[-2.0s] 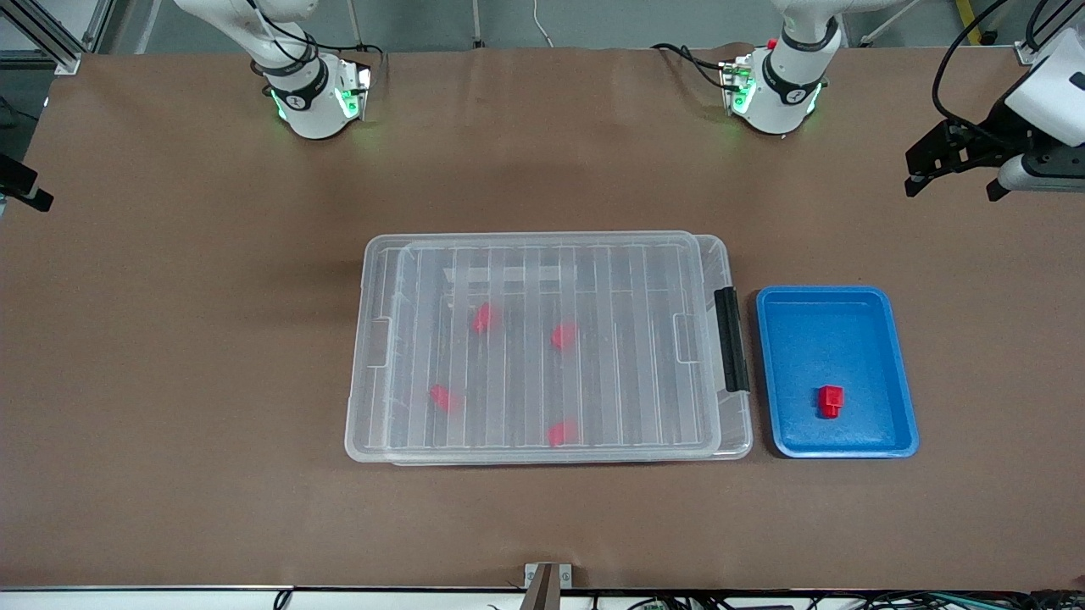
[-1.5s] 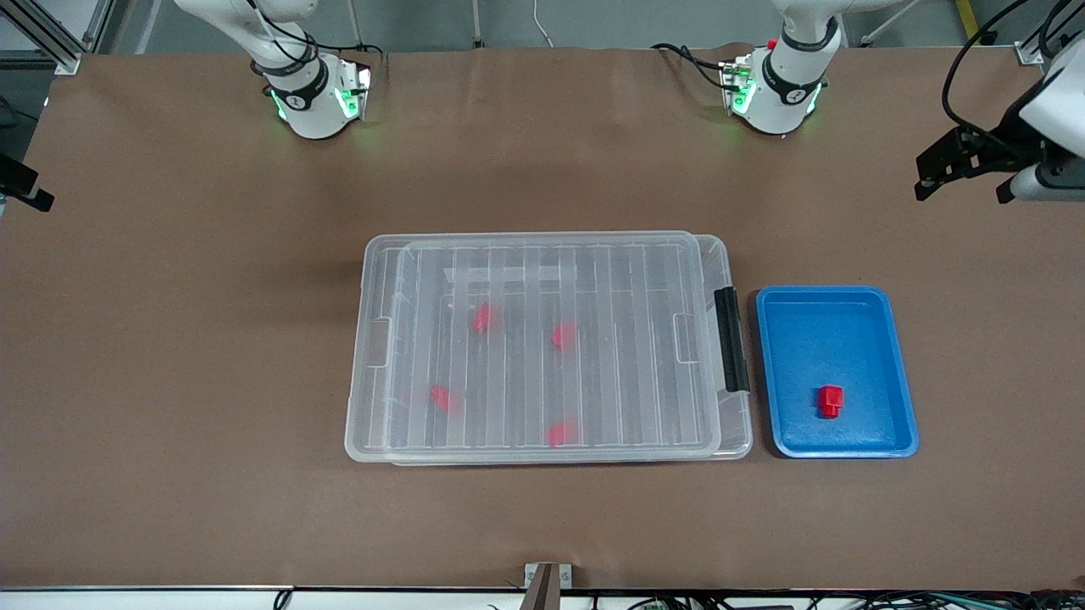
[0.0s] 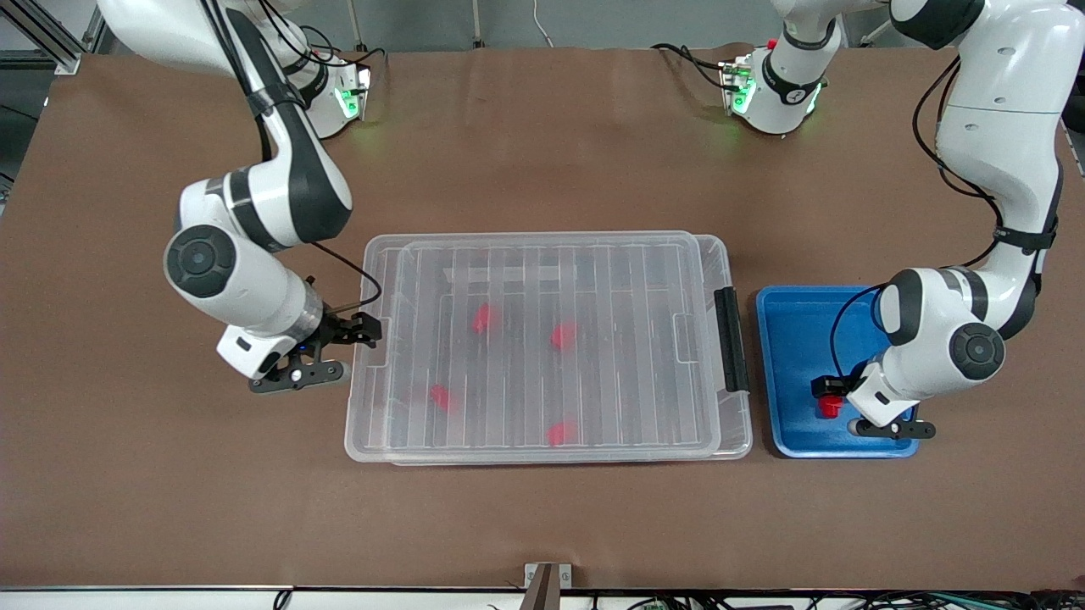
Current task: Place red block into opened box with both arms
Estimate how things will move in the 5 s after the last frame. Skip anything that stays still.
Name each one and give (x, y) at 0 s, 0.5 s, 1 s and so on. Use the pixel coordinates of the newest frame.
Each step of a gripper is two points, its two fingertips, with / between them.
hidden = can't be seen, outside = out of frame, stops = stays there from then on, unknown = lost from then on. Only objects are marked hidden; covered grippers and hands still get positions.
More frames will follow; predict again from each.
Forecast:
red block: (831, 402) (834, 406) (805, 391) (751, 361) (704, 334) hidden hidden hidden hidden (641, 342) (641, 342)
clear plastic box lid: (532, 347) (530, 347) (518, 348) (500, 348) (477, 349) (427, 349) stops
robot's left gripper: (817, 394)/(854, 395) (818, 402)/(835, 403) (818, 391)/(837, 391) (752, 345)/(772, 343) (690, 324)/(710, 325) (657, 333)/(676, 335) (627, 336)/(644, 337) (630, 338)/(647, 339) (628, 351)/(669, 352) (641, 352)/(690, 350) (727, 347)/(789, 340)
robot's right gripper: (317, 352)/(370, 342) (345, 339)/(396, 327) (336, 341)/(387, 329) (321, 342)/(372, 330) (299, 343)/(350, 332) (235, 342)/(288, 332) (217, 341)/(274, 331) (95, 298)/(164, 301) (8, 200)/(74, 210) stops

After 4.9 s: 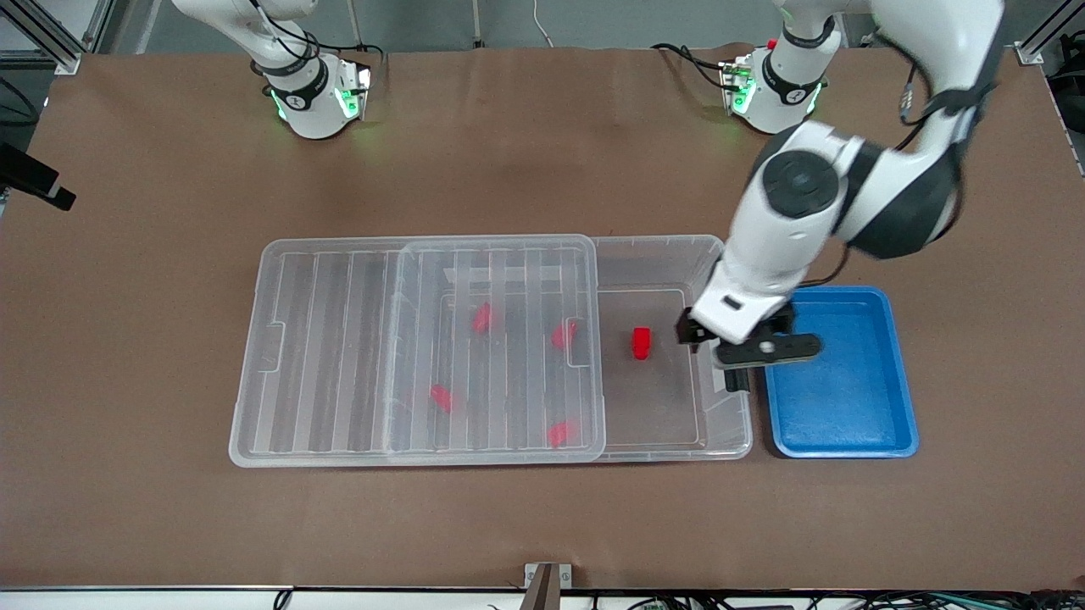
clear plastic box lid: (422, 351) (422, 351) (422, 351) (422, 351) (422, 351) (422, 351) (422, 351) (422, 351) (452, 351) (499, 350) (529, 349)
robot's left gripper: (694, 348)/(753, 342) (827, 317)/(901, 309) (921, 248)/(1003, 248) (936, 191)/(1015, 193) (923, 189)/(1002, 193) (917, 193)/(995, 197) stops
robot's right gripper: (5, 193)/(70, 204) outside/(63, 201) outside/(54, 193) outside/(54, 192) outside/(55, 193) (90, 280)/(131, 276) (200, 311)/(201, 311) (245, 325)/(246, 325) (278, 325)/(278, 325) (331, 321)/(332, 321) (361, 323)/(361, 323)

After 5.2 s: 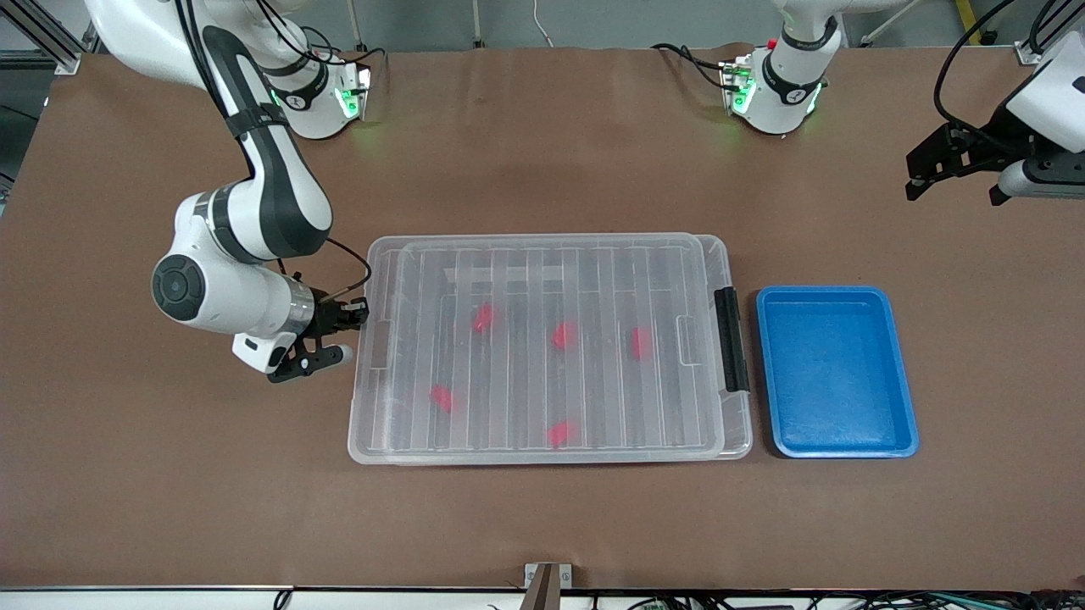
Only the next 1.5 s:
robot's right gripper: (361, 323)/(362, 323) (302, 328)/(323, 326) (108, 267)/(166, 281) (3, 183)/(71, 195)

